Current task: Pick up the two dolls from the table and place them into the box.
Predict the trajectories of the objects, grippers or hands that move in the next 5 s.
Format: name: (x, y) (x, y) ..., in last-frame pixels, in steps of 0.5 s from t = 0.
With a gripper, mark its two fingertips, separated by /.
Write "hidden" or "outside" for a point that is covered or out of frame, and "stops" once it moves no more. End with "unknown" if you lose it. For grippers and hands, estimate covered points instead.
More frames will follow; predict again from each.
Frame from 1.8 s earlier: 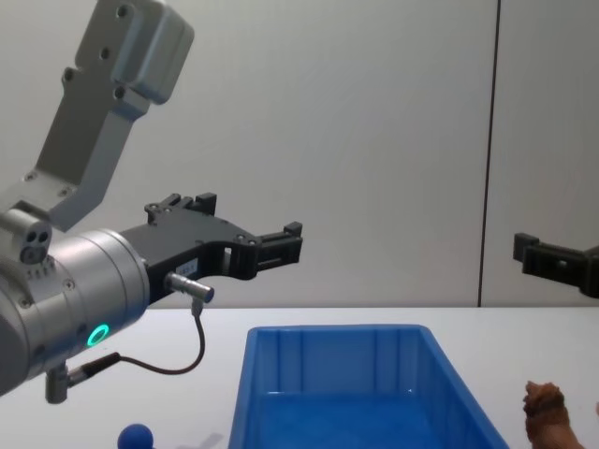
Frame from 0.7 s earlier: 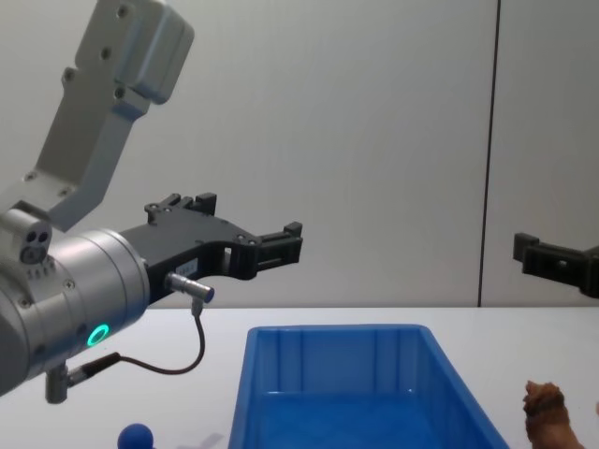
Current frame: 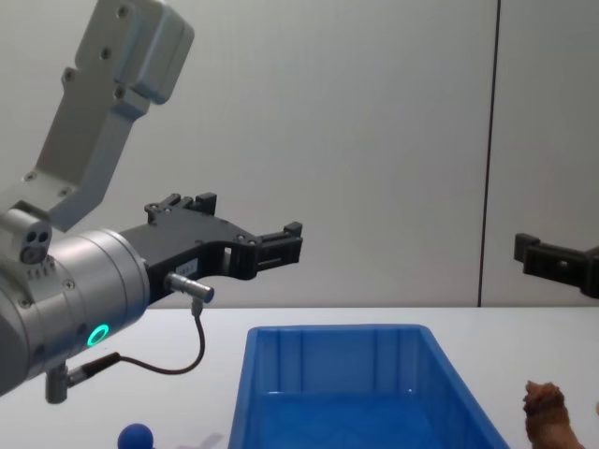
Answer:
pink toy pig: (597, 409) (597, 409) (597, 409) (597, 409) (597, 409) (597, 407) (593, 368) (556, 314) (458, 325) (332, 423) (307, 443)
right gripper: (521, 245)/(597, 230) (555, 272)/(597, 257) outside outside outside outside outside (551, 345)/(573, 334) (445, 321)/(487, 307) (381, 335)/(449, 315) (424, 335)/(507, 313)

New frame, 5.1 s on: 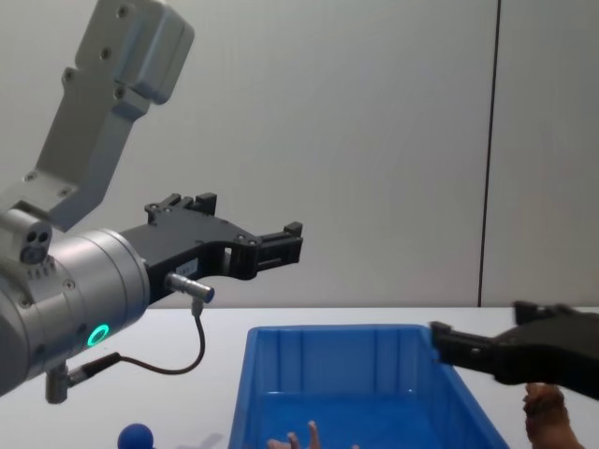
brown toy lion: (553, 424) (553, 424) (552, 423) (548, 421) (544, 419) (526, 358) (463, 297) (388, 317) (349, 370) (317, 412) (317, 412)
right gripper: (437, 334)/(522, 312) (491, 361)/(570, 341) (524, 386)/(594, 369) (525, 410)/(582, 395) (526, 433)/(570, 420) (511, 376)/(551, 362) (447, 311)/(487, 295) (378, 306)/(424, 288) (381, 301)/(446, 281) (395, 298)/(476, 276) (454, 299)/(543, 280)

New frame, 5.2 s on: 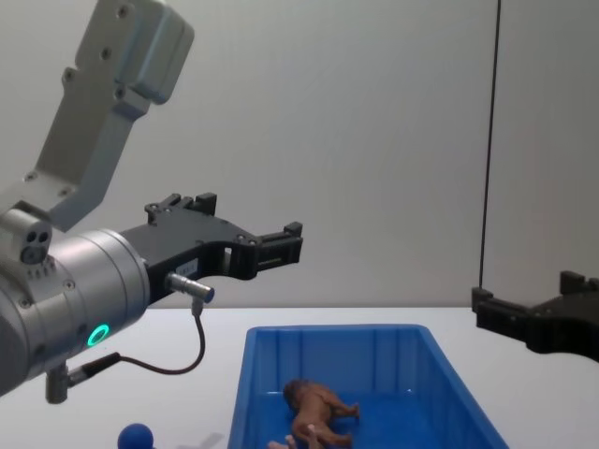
blue rounded toy: (136, 442) (136, 442) (136, 442) (136, 442) (136, 442) (136, 442) (140, 436) (167, 401) (226, 347) (285, 292) (330, 268)
left gripper: (209, 203)/(296, 233) (190, 226)/(277, 254) (141, 268)/(229, 293) (97, 325)/(186, 347) (89, 385)/(175, 403) (102, 419)/(168, 432) (127, 415)/(163, 420) (157, 367)/(184, 371) (216, 314)/(241, 317) (275, 260)/(297, 263) (321, 234)/(342, 237)
right gripper: (478, 299)/(569, 282) (492, 300)/(583, 284) (498, 301)/(589, 285) stops

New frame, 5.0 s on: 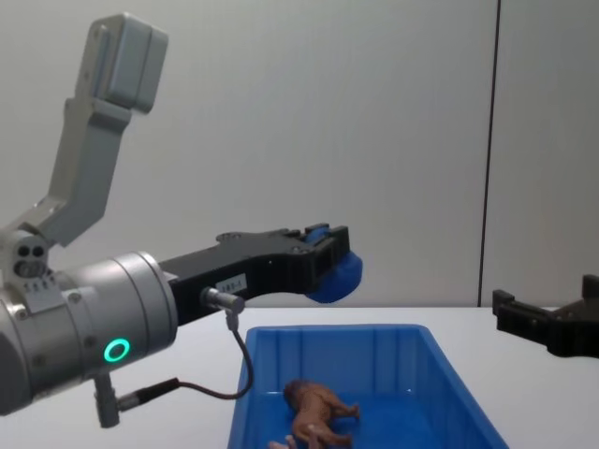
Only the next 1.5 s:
blue rounded toy: (330, 268) (343, 260) (350, 259) hidden
left gripper: (321, 234)/(342, 237) (335, 227)/(355, 230) (338, 224)/(363, 228) (325, 221)/(385, 229)

